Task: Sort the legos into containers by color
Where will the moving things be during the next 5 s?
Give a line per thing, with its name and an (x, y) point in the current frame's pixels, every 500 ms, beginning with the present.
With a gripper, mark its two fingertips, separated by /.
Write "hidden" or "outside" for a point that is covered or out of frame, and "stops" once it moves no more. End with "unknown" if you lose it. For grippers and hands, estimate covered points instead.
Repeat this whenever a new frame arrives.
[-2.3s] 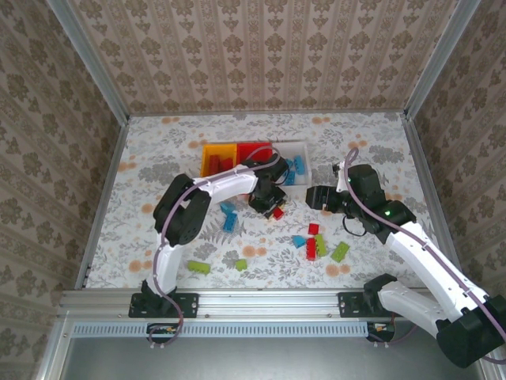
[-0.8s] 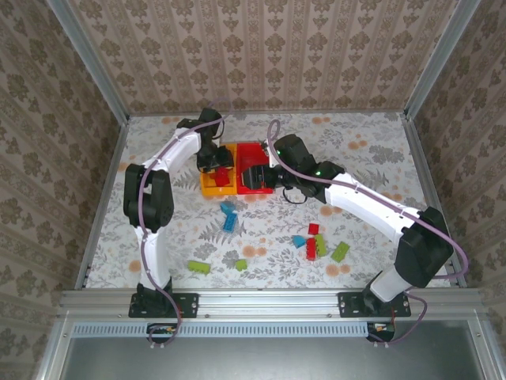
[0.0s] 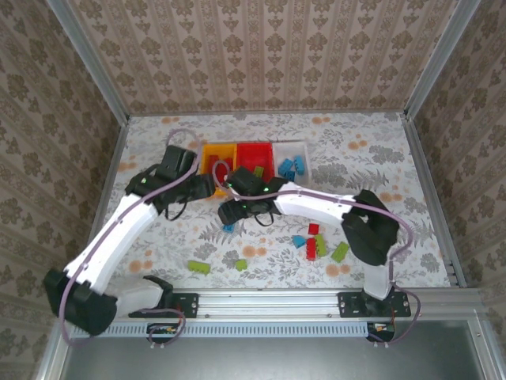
rounded blue brick: hidden (228, 207) (228, 208) (226, 211) (226, 211) (226, 211) hidden hidden hidden (302, 179) hidden
robot's left gripper: (192, 189)/(209, 185) (177, 202)/(194, 197) (174, 204)/(192, 199) (172, 207)/(189, 203) (173, 210)/(190, 206) (174, 210)/(191, 206) (190, 202)/(206, 199) (231, 187)/(247, 188) (250, 191)/(266, 193) (247, 203)/(263, 207) (289, 216)/(304, 225)
robot's right gripper: (226, 215)/(244, 206) (214, 202)/(238, 202) (217, 204)/(237, 207) (221, 204)/(233, 207) (220, 207)/(234, 210) (222, 210)/(231, 210) (225, 195)/(234, 195) (294, 164)/(304, 166) (296, 168)/(304, 168) (290, 172)/(306, 172) (318, 176)/(338, 180)

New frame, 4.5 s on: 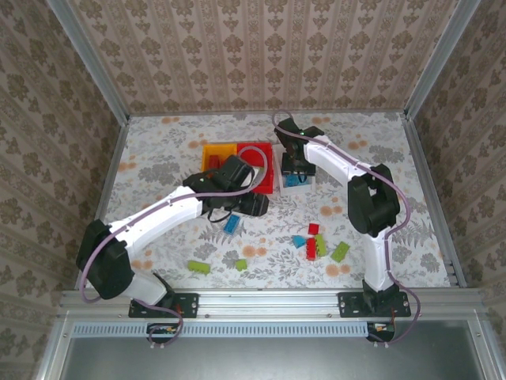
square red brick: (313, 229) (313, 229) (313, 229) (312, 230) (284, 211) (234, 187) (222, 182) stops
narrow green brick: (320, 245) (320, 245) (320, 245) (321, 256) stops
robot's left gripper: (247, 203)/(264, 207) (289, 216)/(305, 225) (301, 225)/(319, 233) (304, 228)/(318, 232) (288, 220)/(296, 222) (223, 178)/(231, 178) (211, 180)/(219, 180) (209, 179)/(217, 180) (209, 175)/(223, 177) (183, 183)/(203, 181) (165, 215)/(187, 209)
robot's right gripper: (290, 172)/(306, 172) (319, 176)/(339, 181) (362, 192)/(387, 200) (365, 198)/(390, 205) (350, 201)/(372, 206) (286, 204)/(305, 203) (269, 196)/(287, 194) (268, 196)/(286, 195) (268, 198)/(287, 196) (245, 224)/(265, 219) (223, 224)/(248, 226)

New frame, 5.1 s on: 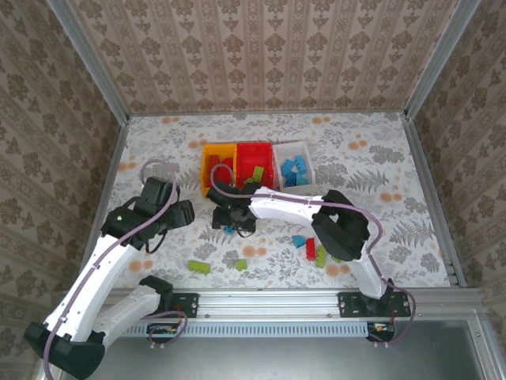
long blue brick: (231, 224) (234, 226) hidden (292, 171) stops
long green brick: (198, 267) (198, 267) (198, 267) (198, 267) (198, 267) (199, 267) (199, 268) (199, 268) (230, 200) (254, 161) (251, 164)
robot's left gripper: (164, 216)/(186, 210) (164, 218)/(186, 214) (203, 211)/(221, 210) (253, 190)/(271, 193) (256, 196)/(274, 200) (189, 247)/(208, 235) (186, 281)/(198, 262) (197, 275)/(201, 266) (228, 203)/(232, 199) (252, 158)/(258, 156) (246, 163)/(257, 161)
robot's right gripper: (221, 224)/(244, 226) (232, 226)/(240, 227) (259, 210)/(265, 210) (287, 164)/(293, 165) (284, 162)/(299, 165) (263, 187)/(279, 183) (244, 226)/(255, 211) (244, 226)/(255, 211) (268, 191)/(285, 184) (283, 177)/(302, 176) (287, 180)/(306, 180)

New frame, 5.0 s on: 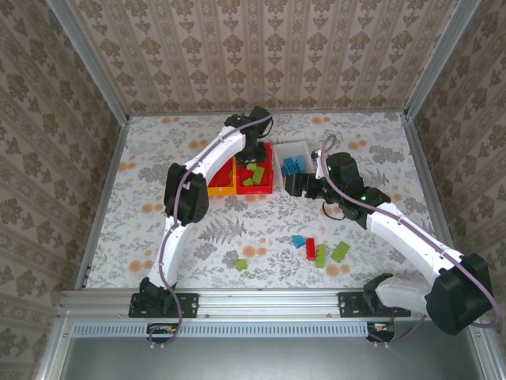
small blue brick: (298, 241) (298, 241) (298, 241) (298, 241) hidden hidden hidden hidden (296, 157) stops
robot's left gripper: (246, 162)/(257, 161) (249, 160)/(264, 159) (226, 181)/(244, 177) (212, 202)/(229, 197) (213, 201)/(230, 195) (220, 201)/(237, 196) (254, 184)/(272, 184) (277, 177)/(295, 181) (282, 186)/(299, 192) (281, 222)/(299, 225) (292, 232)/(311, 231)
robot's right gripper: (287, 180)/(306, 180) (292, 190)/(310, 190) (288, 239)/(304, 230) (292, 245)/(305, 234) (294, 246)/(303, 239) (294, 233)/(300, 228) (295, 161)/(303, 160) (290, 152)/(299, 152) (289, 146)/(305, 146) (328, 176)/(347, 180) (339, 197)/(360, 200)

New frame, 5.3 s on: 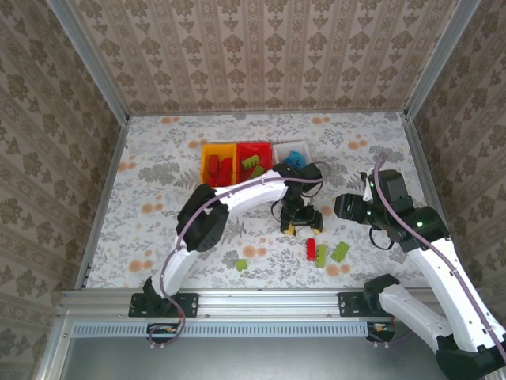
long red brick: (311, 249) (311, 249) (285, 227) (260, 206) (235, 184) (227, 168) (220, 157) stops
robot's left gripper: (295, 235)/(315, 234) (298, 243)/(316, 242) (302, 247)/(314, 247) (296, 240)/(302, 241) (232, 181)/(238, 180) (212, 151)/(218, 150) (215, 153)/(224, 152) (212, 149)/(227, 149) (245, 169)/(263, 172) (281, 209)/(296, 218) (281, 207)/(297, 216)
robot's right gripper: (339, 204)/(360, 206) (336, 210)/(356, 213) (335, 212)/(355, 214) (331, 214)/(350, 216) (296, 217)/(310, 216) (271, 204)/(286, 202) (270, 201)/(284, 199) (270, 199)/(286, 198) (322, 214)/(341, 221) (337, 244)/(352, 256) (339, 249)/(347, 256)

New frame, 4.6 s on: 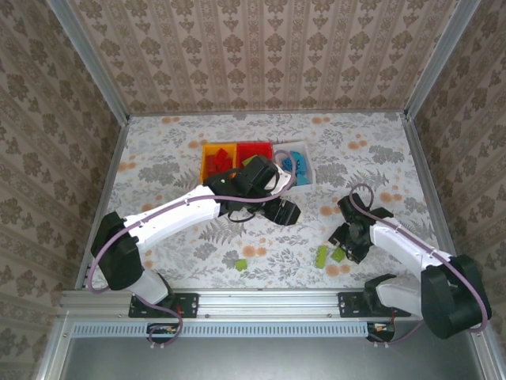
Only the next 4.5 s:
wide green brick: (340, 252) (339, 248) (284, 196) (253, 171) (246, 172) stops
small green brick: (241, 264) (241, 264) (241, 264) (241, 264) (241, 264) (241, 264) (241, 264) (245, 255) (251, 243) (248, 186)
robot's left gripper: (281, 208)/(296, 217) (281, 206)/(297, 215) (237, 175)/(257, 176) (208, 195)/(227, 191) (215, 226)/(235, 224) (223, 258)/(248, 256) (232, 265)/(251, 262) (237, 268)/(249, 266) (246, 244)/(255, 243) (246, 176)/(255, 174)
robot's right gripper: (335, 244)/(350, 256) (339, 248)/(346, 254) (281, 183)/(289, 185) (245, 161)/(254, 162) (250, 167)/(266, 168) (275, 191)/(293, 189) (286, 203)/(303, 202) (290, 207)/(307, 206) (291, 210)/(306, 208) (297, 201)/(312, 201)

